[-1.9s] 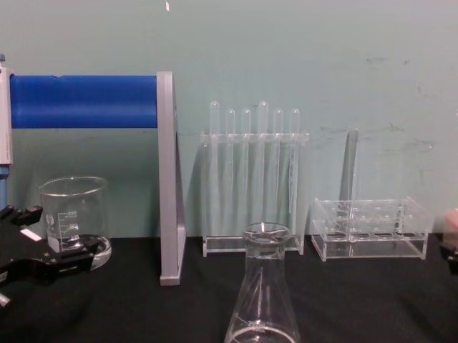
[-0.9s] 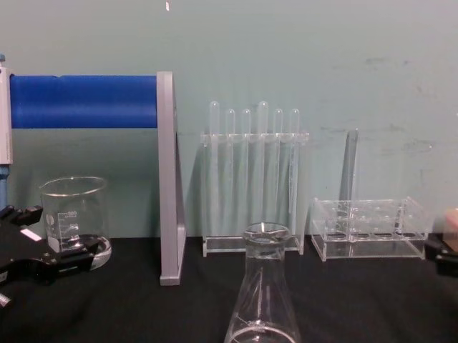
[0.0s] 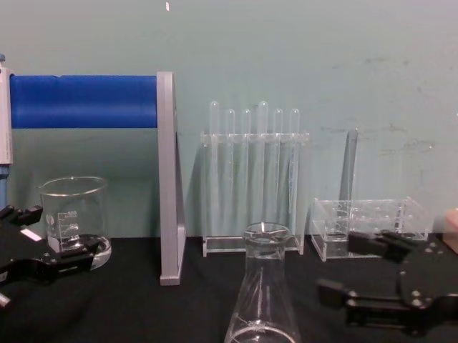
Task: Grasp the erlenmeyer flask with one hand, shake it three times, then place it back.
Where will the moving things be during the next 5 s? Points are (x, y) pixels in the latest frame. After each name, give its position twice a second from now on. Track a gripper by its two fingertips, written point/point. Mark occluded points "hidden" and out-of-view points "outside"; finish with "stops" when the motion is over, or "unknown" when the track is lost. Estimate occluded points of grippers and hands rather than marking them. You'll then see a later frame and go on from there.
glass erlenmeyer flask: (263, 307) (263, 307) (263, 307) (263, 307) (263, 307) (263, 307) (264, 304) (265, 285) (266, 266) (273, 245) (305, 212)
robot's right gripper: (320, 286)/(349, 238) (262, 278)/(293, 236) (236, 267)/(268, 232) (232, 269)/(265, 234) (235, 270)/(267, 235) (235, 270)/(267, 234) (237, 265)/(262, 238) (243, 259)/(258, 243) (243, 258)/(258, 242) (259, 168)/(278, 159) (306, 128)/(330, 122)

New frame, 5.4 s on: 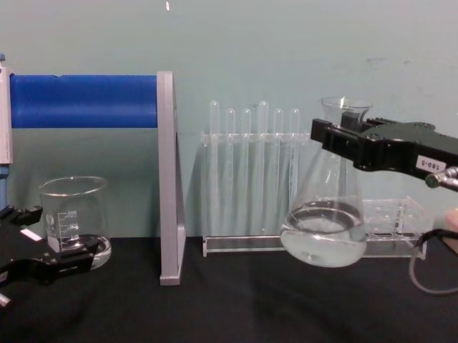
glass erlenmeyer flask: (331, 186) (276, 201) (252, 213) (282, 210) (343, 198) (345, 202) (348, 207) (277, 217) (307, 213) (404, 198) (426, 195)
robot's right gripper: (319, 126)/(343, 121) (265, 138)/(289, 130) (210, 157)/(233, 146) (254, 149)/(277, 139) (381, 136)/(407, 129) (425, 140)/(452, 133) (333, 148)/(358, 139) (236, 161)/(261, 150) (270, 148)/(294, 140) (394, 141)/(420, 135) (414, 138)/(440, 132)

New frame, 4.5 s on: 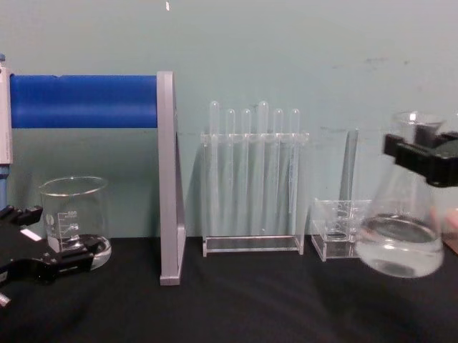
glass erlenmeyer flask: (404, 198) (426, 195) (310, 215) (247, 223) (301, 206) (410, 187) (393, 193) (331, 206) (287, 215) (281, 220) (278, 244)
robot's right gripper: (394, 141)/(420, 135) (414, 138)/(440, 132) (295, 154)/(319, 145) (207, 165)/(232, 155) (279, 145)/(303, 137) (401, 130)/(427, 125) (415, 133)/(442, 127) (310, 149)/(334, 141) (265, 156)/(288, 148) (267, 158)/(290, 150) (260, 184)/(281, 174)

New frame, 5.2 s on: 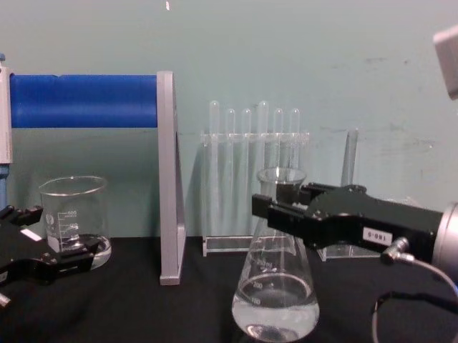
glass erlenmeyer flask: (277, 258) (272, 279) (267, 291) (263, 298) (263, 303) stops
robot's right gripper: (257, 199)/(278, 188) (251, 224)/(270, 211) (246, 238)/(265, 224) (241, 246)/(260, 231) (241, 253)/(259, 238) (240, 257)/(258, 241) (239, 258)/(258, 243) (240, 259)/(258, 243) (231, 269)/(265, 239) (229, 271)/(269, 236) (229, 270)/(269, 235)

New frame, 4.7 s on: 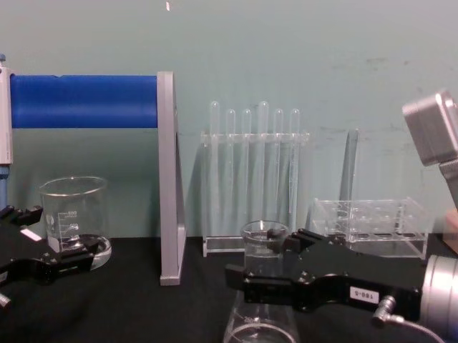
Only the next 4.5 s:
robot's right gripper: (229, 270)/(269, 235) (233, 274)/(273, 238) (276, 302)/(309, 257) (343, 263)/(381, 230) (358, 193)/(411, 176) (363, 227)/(420, 214) (372, 252)/(429, 240) stops

